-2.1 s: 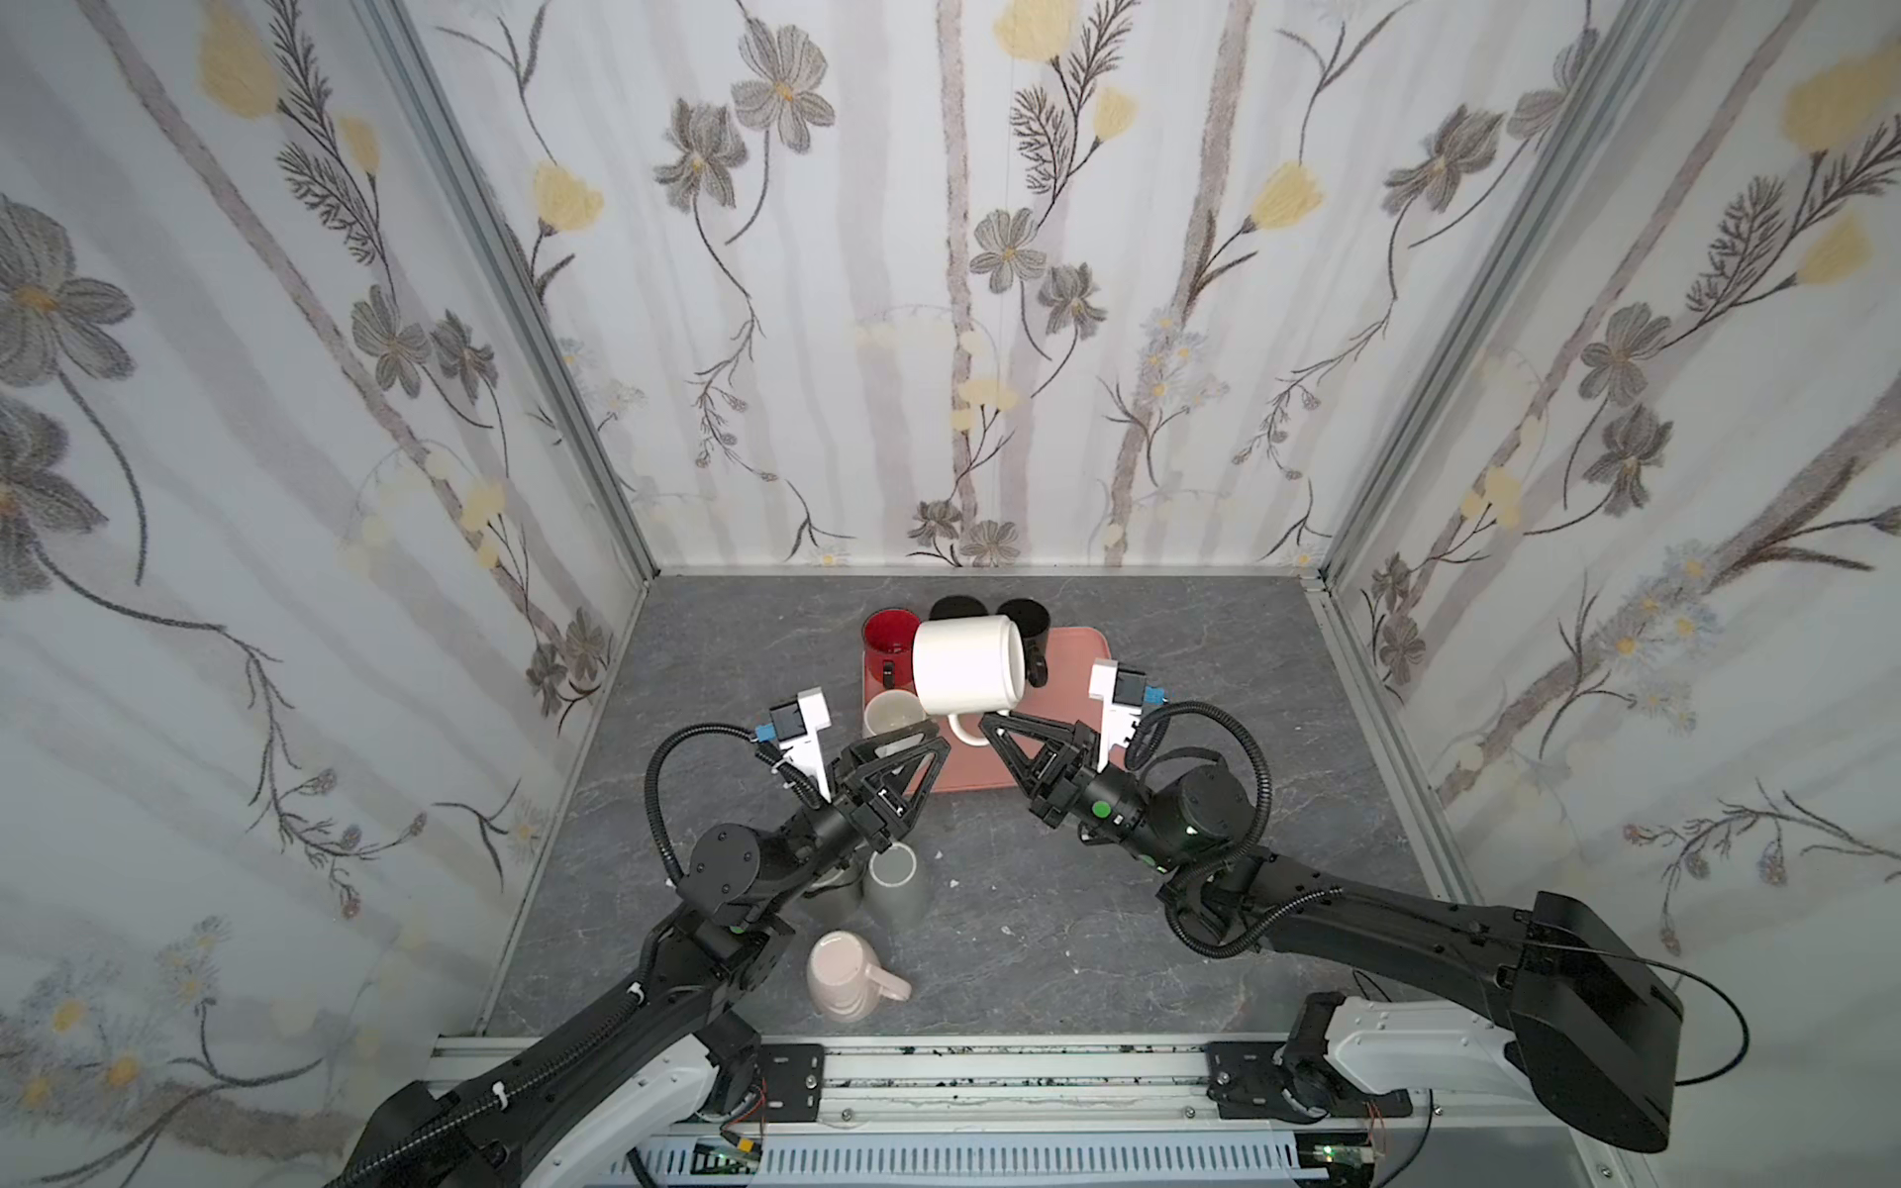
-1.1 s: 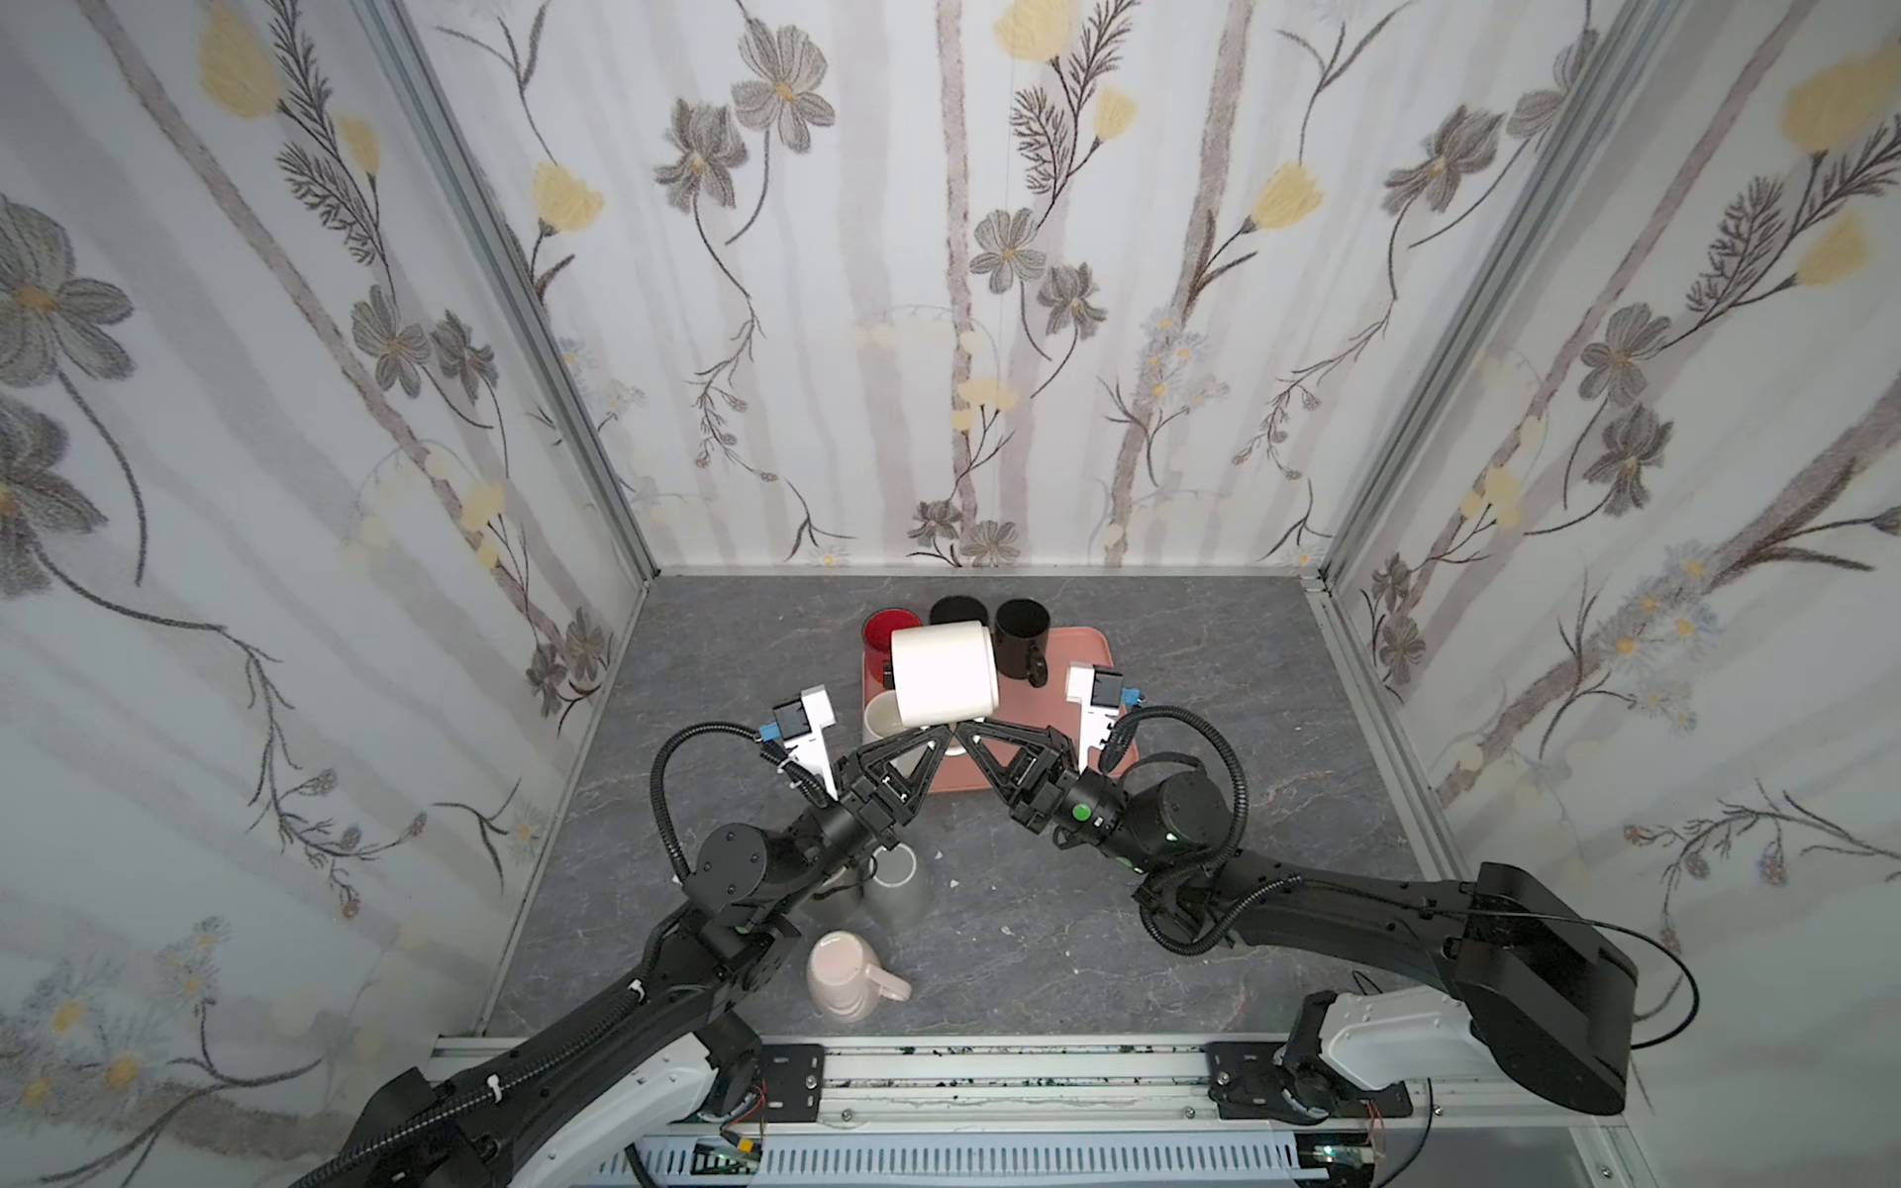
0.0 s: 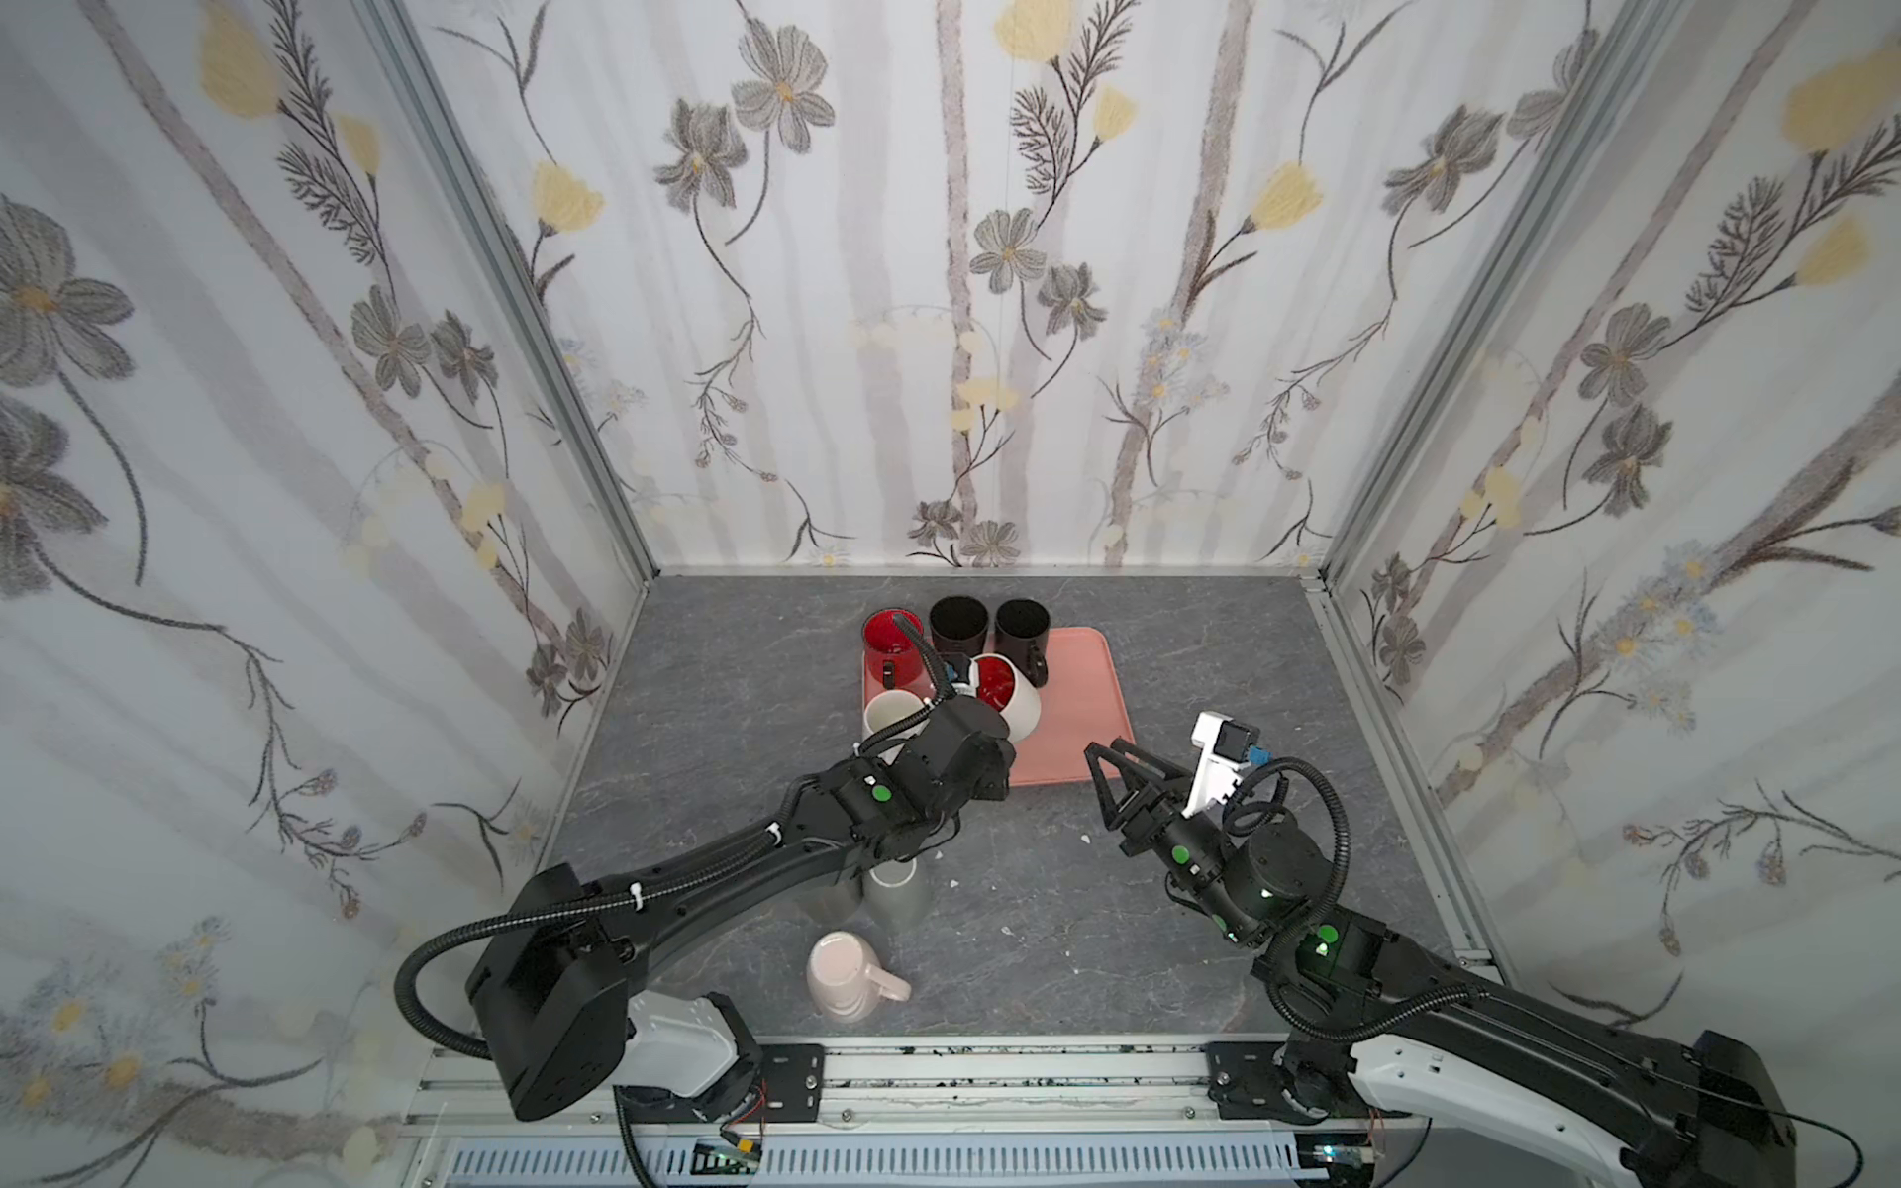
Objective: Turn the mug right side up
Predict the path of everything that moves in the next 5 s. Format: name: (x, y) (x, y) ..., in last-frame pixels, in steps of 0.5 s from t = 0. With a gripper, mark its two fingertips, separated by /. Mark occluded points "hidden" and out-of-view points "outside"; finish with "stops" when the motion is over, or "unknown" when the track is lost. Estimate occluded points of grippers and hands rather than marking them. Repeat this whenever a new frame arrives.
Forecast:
white mug with red interior: (1001, 701) (968, 734) stops
pale pink mug: (850, 974) (850, 974) (850, 974) (850, 974) (850, 974) (850, 974) (850, 974) (850, 974) (846, 982) (860, 988) (899, 968)
robot's left gripper: (983, 739)/(992, 740) (963, 760)/(972, 760) (958, 765)/(966, 766) (952, 764)/(969, 765) (934, 740)/(983, 737) (877, 741)/(953, 729) (833, 750)/(906, 732) stops
robot's right gripper: (1097, 757)/(1117, 751) (1110, 767)/(1132, 762) (1125, 768)/(1147, 764) (1123, 769)/(1151, 764) (1109, 779)/(1142, 773) (956, 902)/(985, 862) (878, 1006)/(895, 960) (875, 1003)/(885, 973) (880, 983)/(883, 974) (890, 993)/(893, 985) (930, 983)/(934, 974)

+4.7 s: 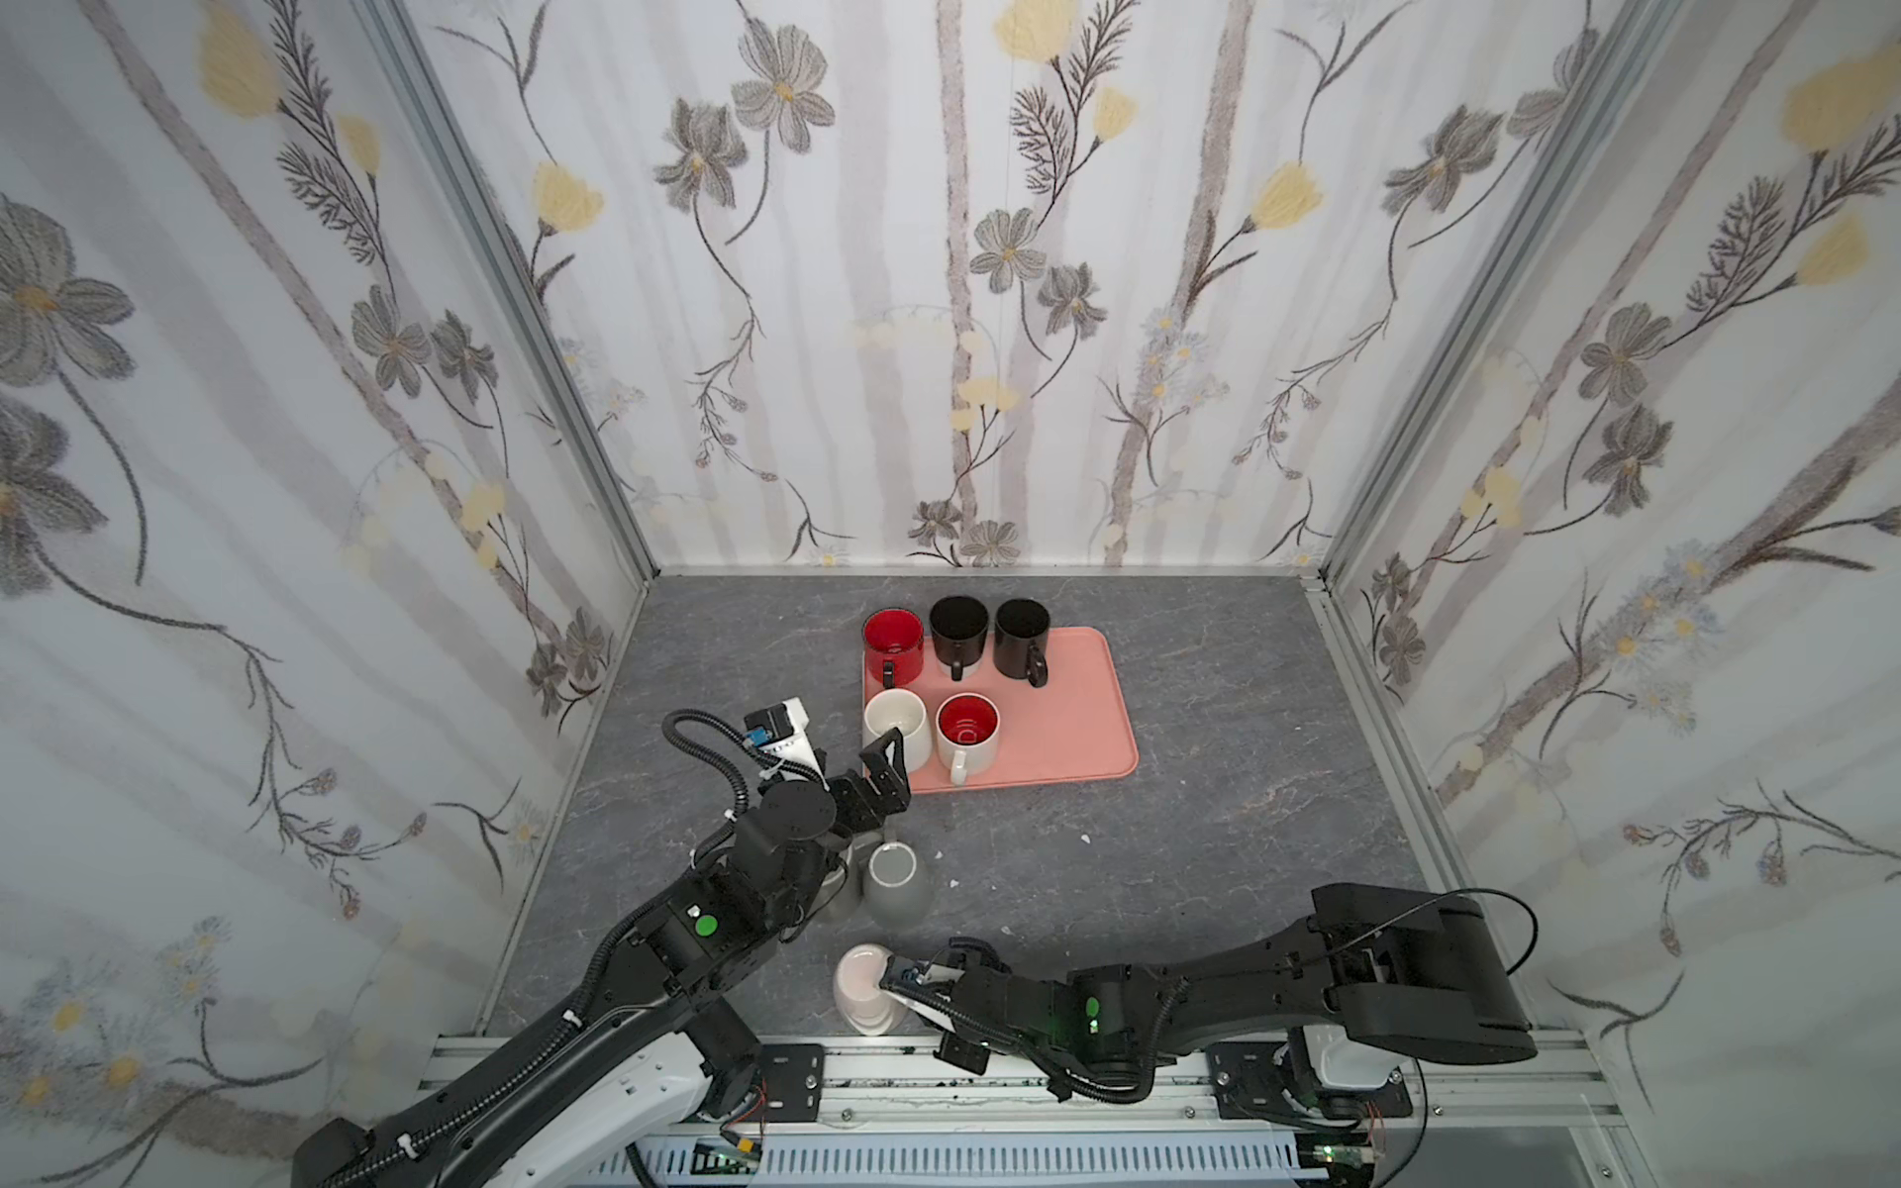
pale pink mug: (870, 989) (918, 953) (955, 859) (993, 765) (1031, 671) (994, 673) (968, 680) (953, 683) (979, 670) (1005, 656) (1027, 675)
robot's left gripper: (826, 755)/(899, 735) (828, 750)/(900, 731) (831, 741)/(900, 725) (863, 746)/(924, 742) (912, 746)/(949, 766) (944, 738)/(958, 763) (950, 730)/(958, 747) (952, 730)/(955, 736) (962, 729)/(965, 733) (991, 700)/(999, 701) (1021, 730)/(1030, 731)
robot's right gripper: (907, 993)/(910, 985) (955, 969)/(959, 961) (1041, 860)/(1046, 855) (1072, 789)/(1077, 785) (1053, 725)/(1057, 721) (1023, 732)/(1025, 727) (990, 743)/(991, 738) (974, 747)/(974, 742) (996, 755)/(998, 736) (1077, 753)/(1093, 733) (1129, 766)/(1161, 760)

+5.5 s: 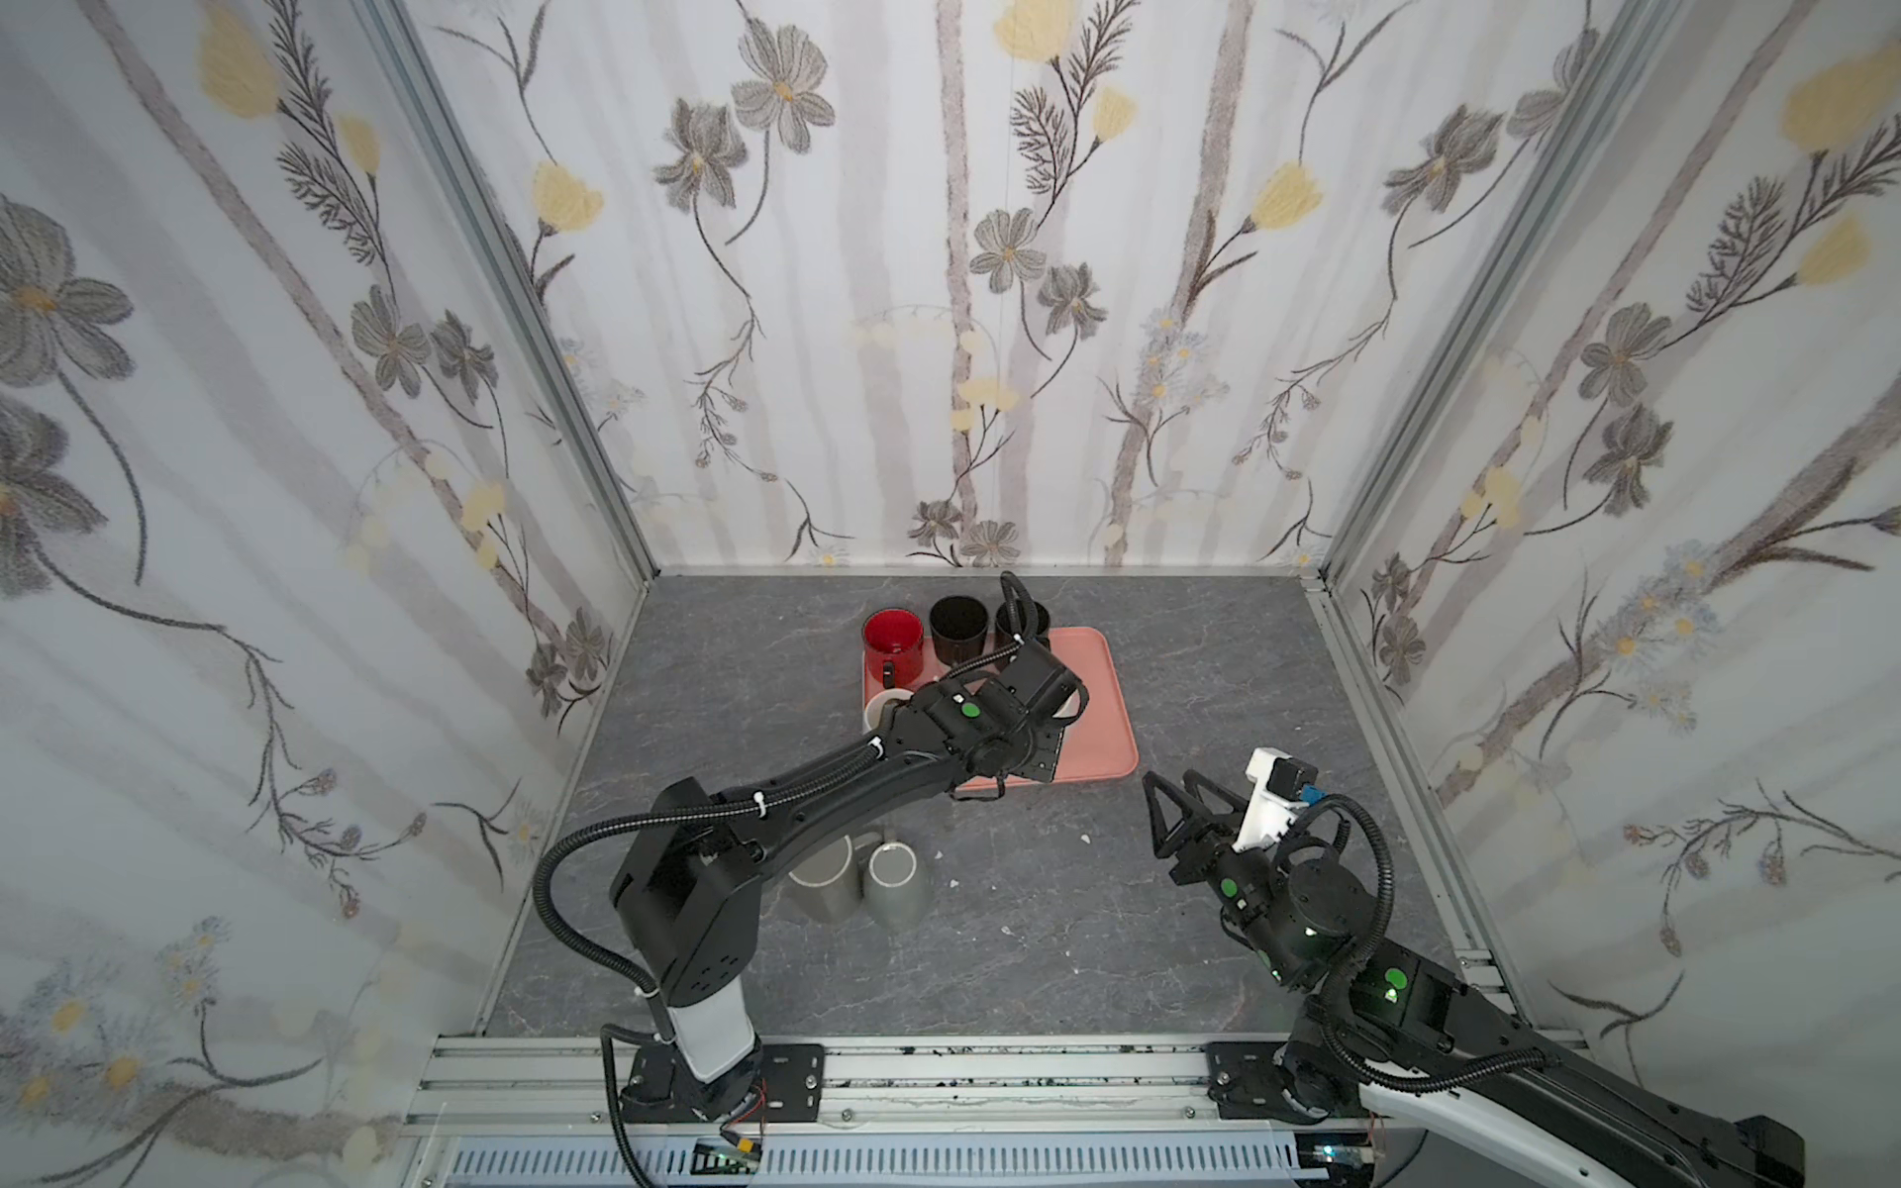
tall gray mug: (894, 882) (894, 882) (894, 882) (894, 882) (894, 882) (894, 882) (894, 882) (894, 882) (895, 882) (911, 882) (966, 880)
robot's left gripper: (1030, 745)/(1039, 747) (1029, 752)/(1037, 755) (1020, 757)/(1028, 760) (1020, 761)/(1028, 764) (1015, 746)/(1043, 755) (960, 715)/(1037, 723) (884, 738)/(963, 740) (830, 747)/(907, 740) (816, 760)/(894, 752) stops
robot's right gripper: (1155, 782)/(1189, 778) (1174, 794)/(1208, 790) (1182, 796)/(1216, 792) (1181, 797)/(1217, 793) (1179, 797)/(1218, 793) (1113, 811)/(1154, 799) (968, 902)/(1015, 855) (869, 880)/(926, 823) (858, 876)/(899, 824) (875, 871)/(911, 831) (935, 864)/(972, 835)

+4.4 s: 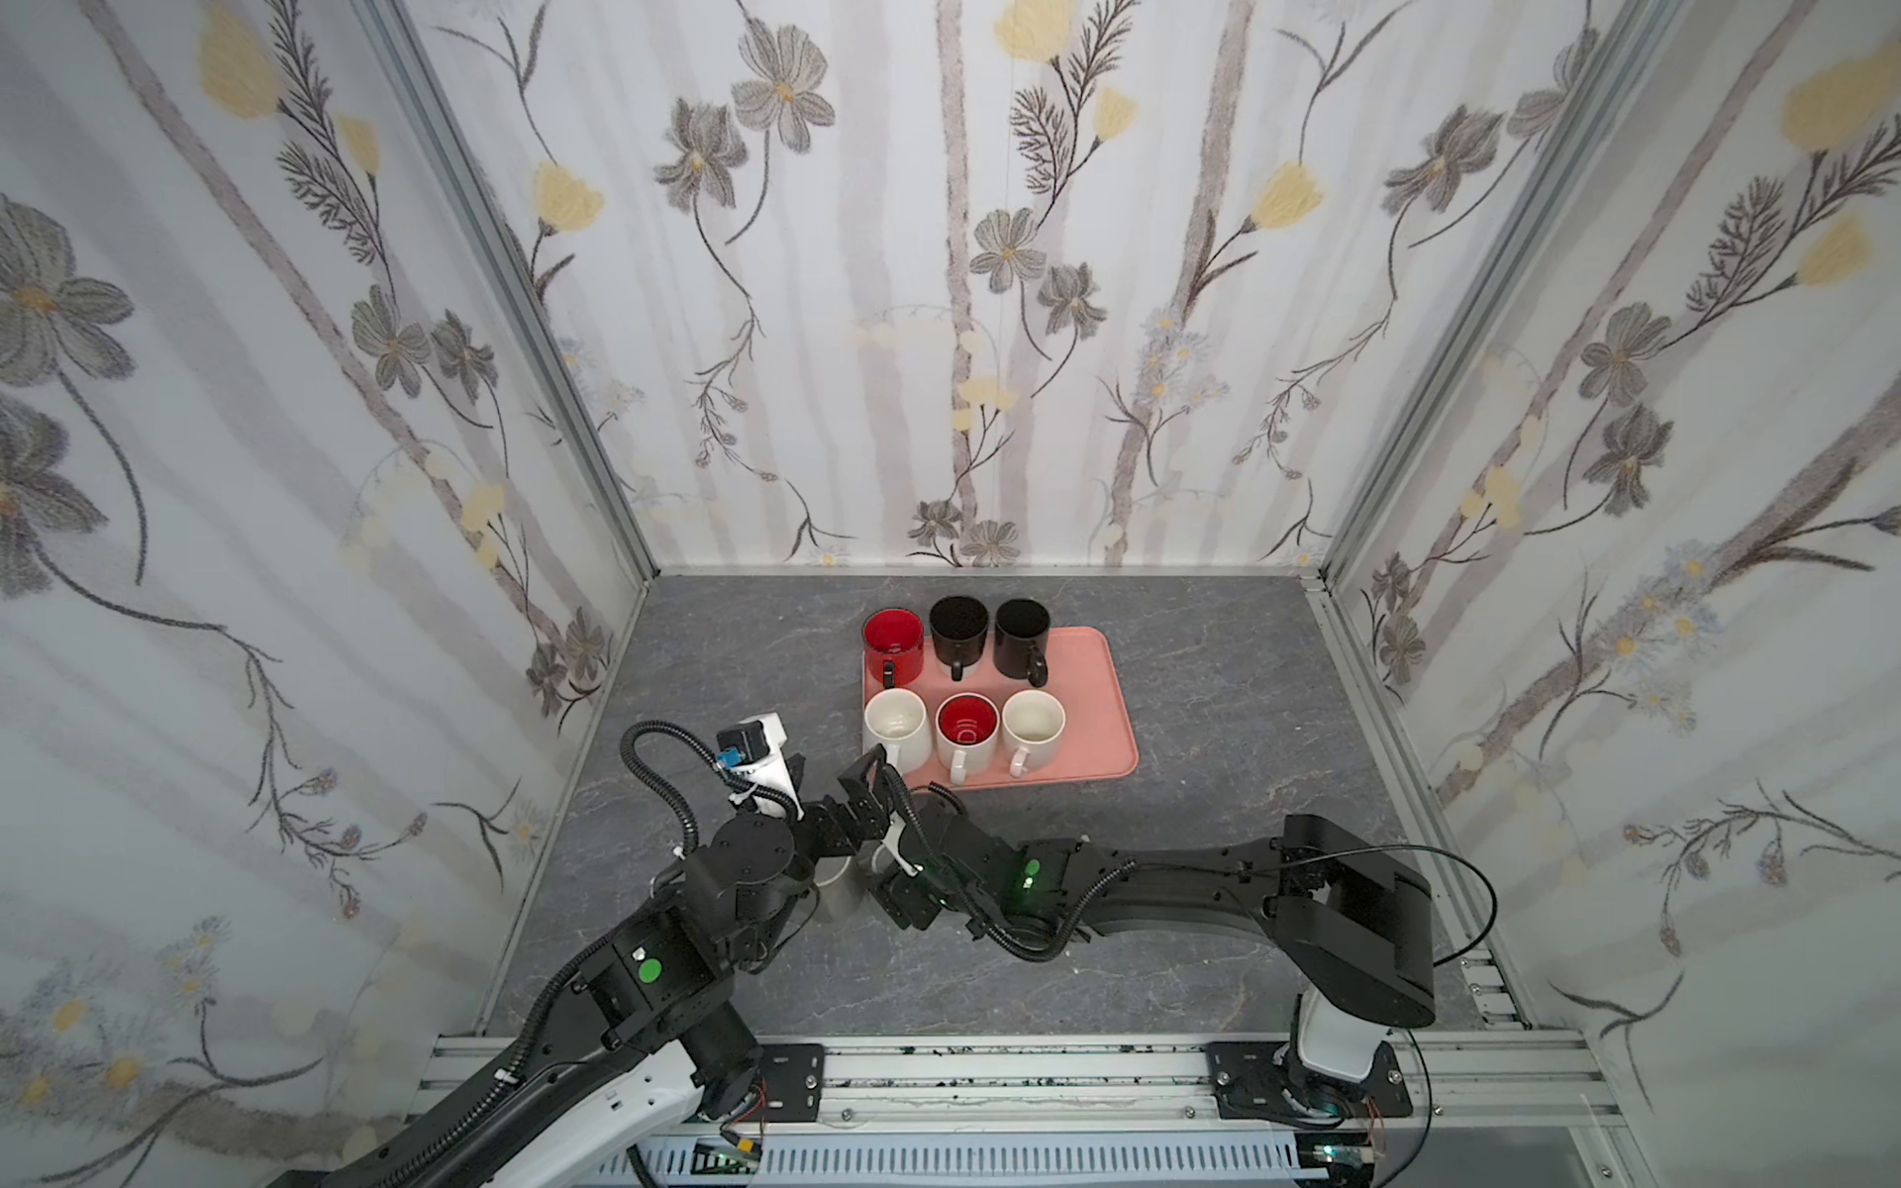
tall gray mug: (900, 882) (955, 880) (1000, 884) (1014, 888) (1016, 888) (1021, 895) (1034, 913) (1047, 931) stops
robot's left gripper: (808, 761)/(886, 753) (819, 765)/(896, 759) (837, 766)/(913, 762) (888, 785)/(954, 788) (932, 810)/(975, 813) (943, 866)/(986, 872) (973, 899)/(1017, 909) (959, 888)/(1018, 898) (909, 849)/(985, 853) (884, 838)/(960, 837) (882, 836)/(956, 834)
robot's right gripper: (867, 874)/(905, 830) (920, 864)/(957, 833) (973, 892)/(1029, 856) (1006, 896)/(1065, 862) (1069, 844)/(1112, 834) (1068, 855)/(1104, 846) (1023, 836)/(1047, 823) (991, 823)/(1034, 794) (1027, 883)/(1092, 865) (1014, 924)/(1080, 912) (1011, 932)/(1054, 905)

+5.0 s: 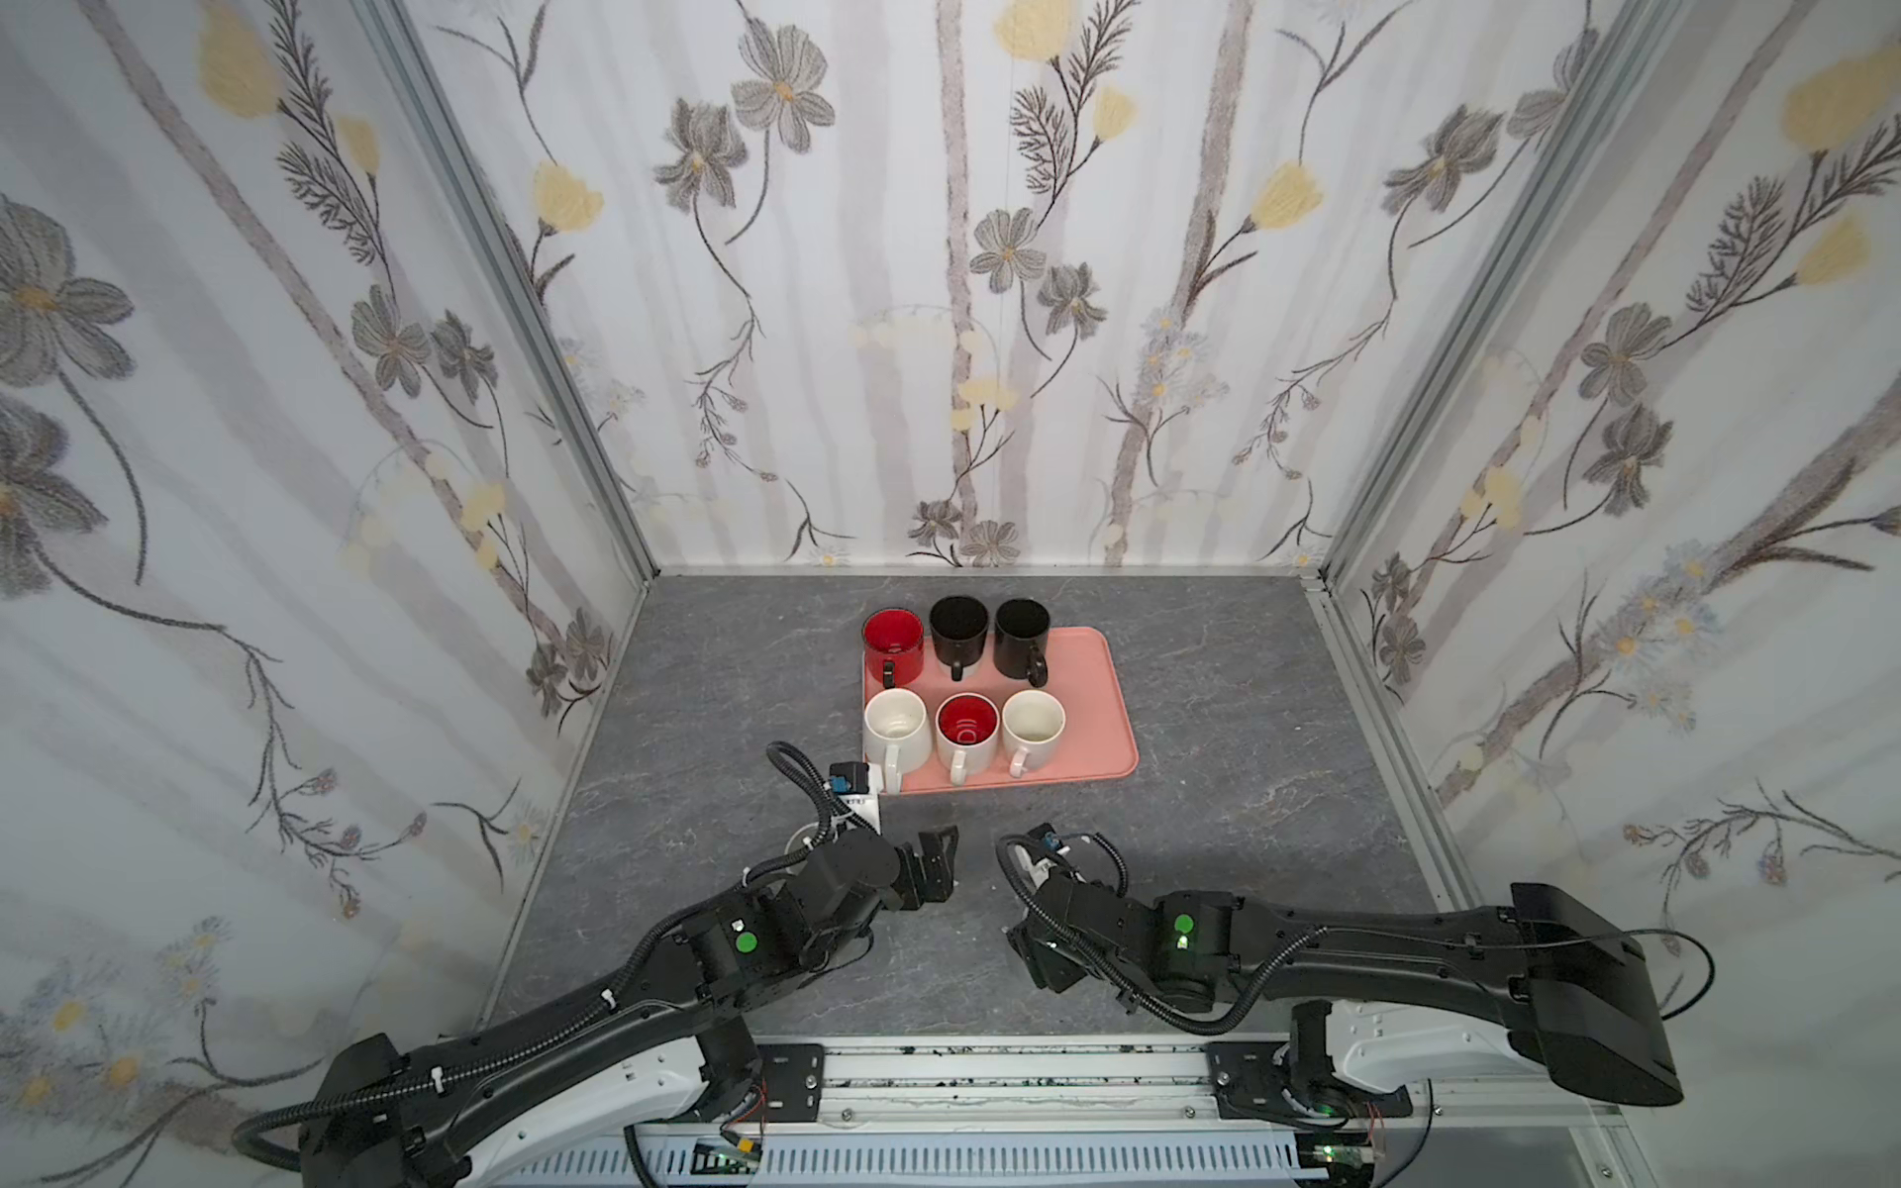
robot's left gripper: (882, 836)/(956, 834) (880, 836)/(954, 835) (882, 843)/(956, 843) (923, 844)/(986, 849) (954, 848)/(1000, 855) (933, 883)/(991, 895) (977, 894)/(1017, 919) (1012, 912)/(1039, 935) (1003, 911)/(1036, 938) (1017, 921)/(1036, 939) (1018, 921)/(1028, 931)
robot's right gripper: (1011, 932)/(1054, 905) (989, 936)/(1012, 885) (989, 943)/(1027, 871) (1030, 917)/(1090, 868) (1058, 888)/(1124, 850) (1072, 866)/(1140, 833) (1084, 856)/(1151, 828) stops

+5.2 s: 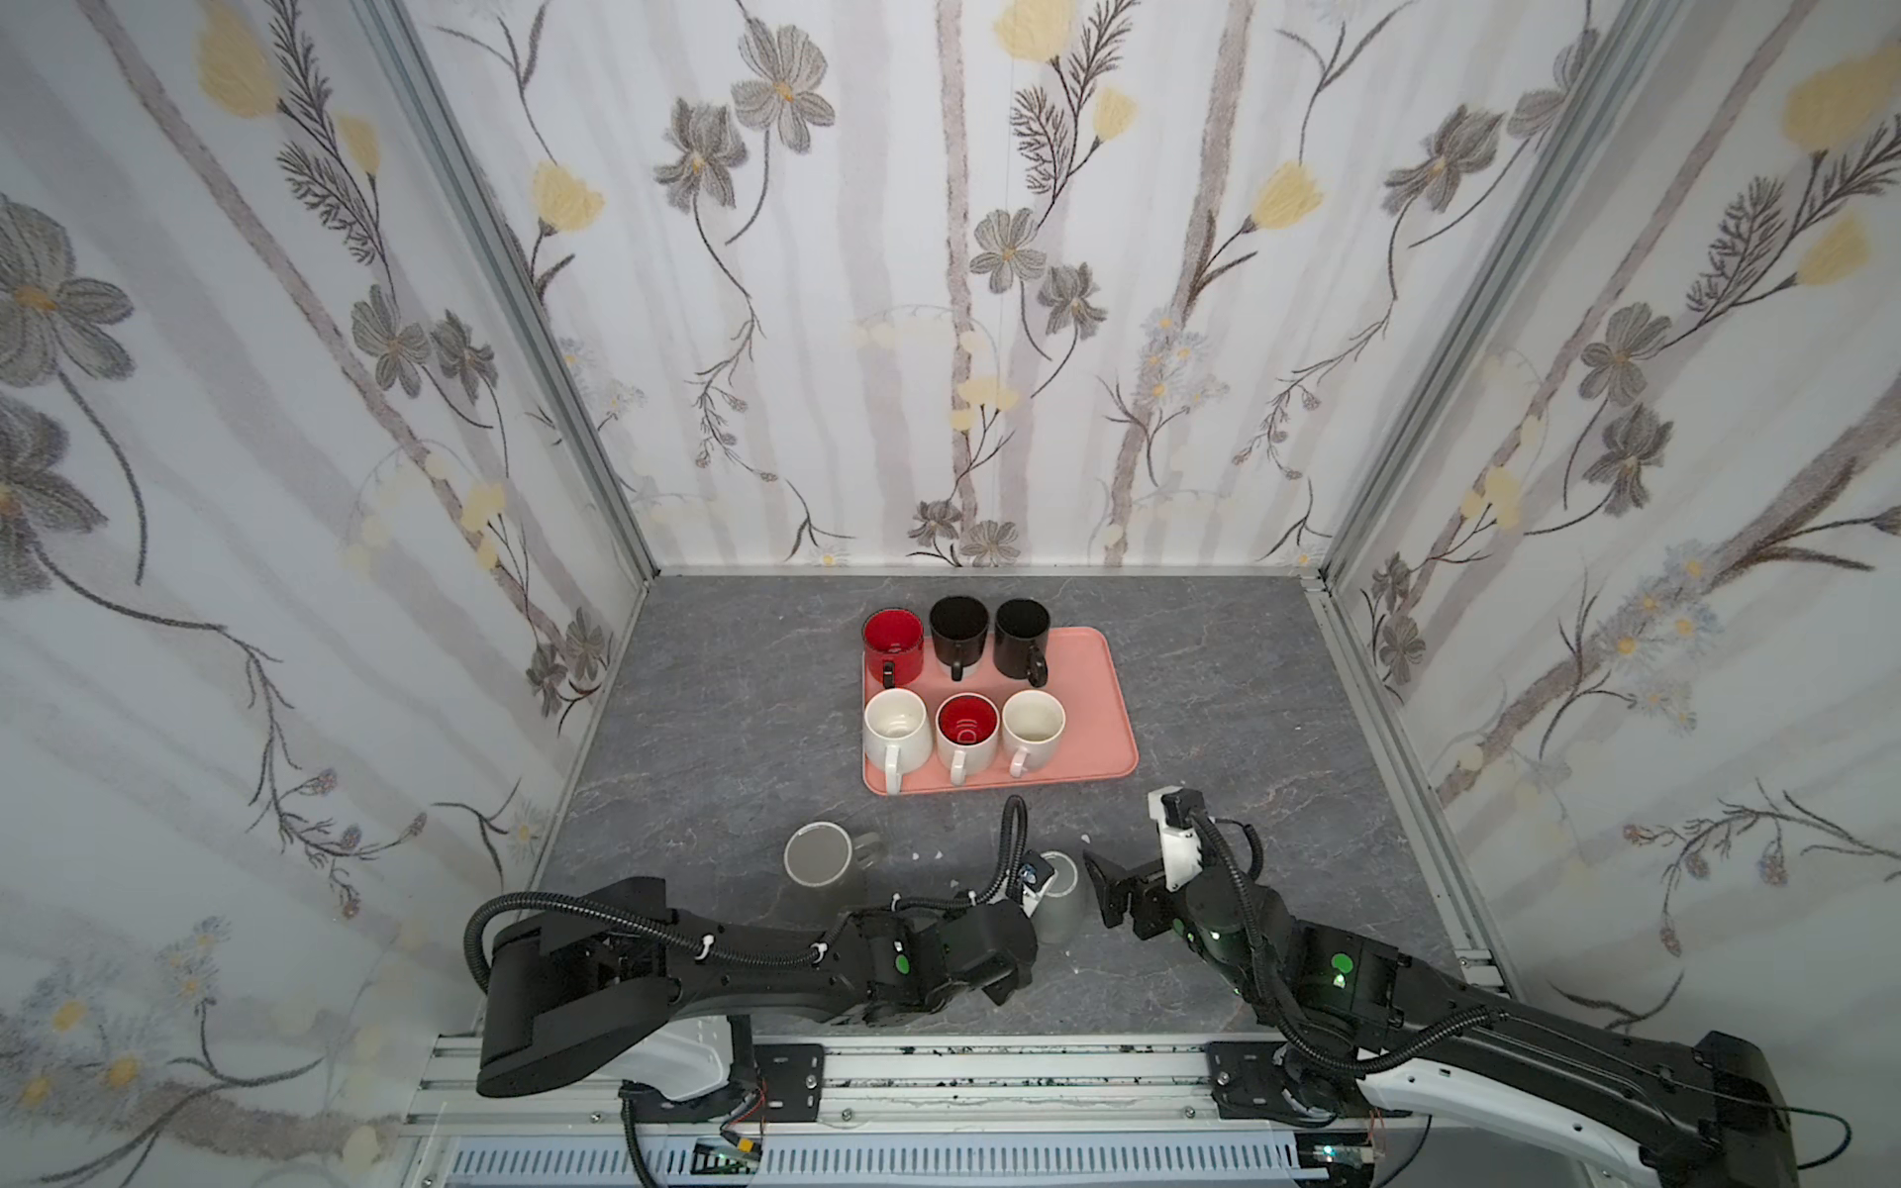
tall gray mug: (1054, 894) (1052, 867) (1016, 776) (995, 735) (983, 740) (989, 745) (1046, 695) (1117, 655) (1103, 640) (1092, 637) (1087, 634)
robot's left gripper: (1019, 920)/(1026, 928) (1015, 903)/(1022, 910) (981, 808)/(990, 812) (970, 766)/(977, 772) (963, 780)/(968, 787) (971, 783)/(976, 790) (938, 752)/(984, 799) (904, 762)/(957, 797) (881, 767)/(935, 797) (870, 769)/(926, 798) (863, 769)/(922, 795)
robot's right gripper: (1088, 853)/(1155, 827) (1087, 848)/(1151, 823) (1095, 845)/(1136, 811) (1014, 860)/(1031, 807) (999, 857)/(997, 813) (999, 824)/(999, 824) (1059, 765)/(1061, 761) (1142, 678)/(1146, 679) (1110, 659)/(1114, 659) (1101, 648)/(1104, 647) (1095, 641)/(1105, 639)

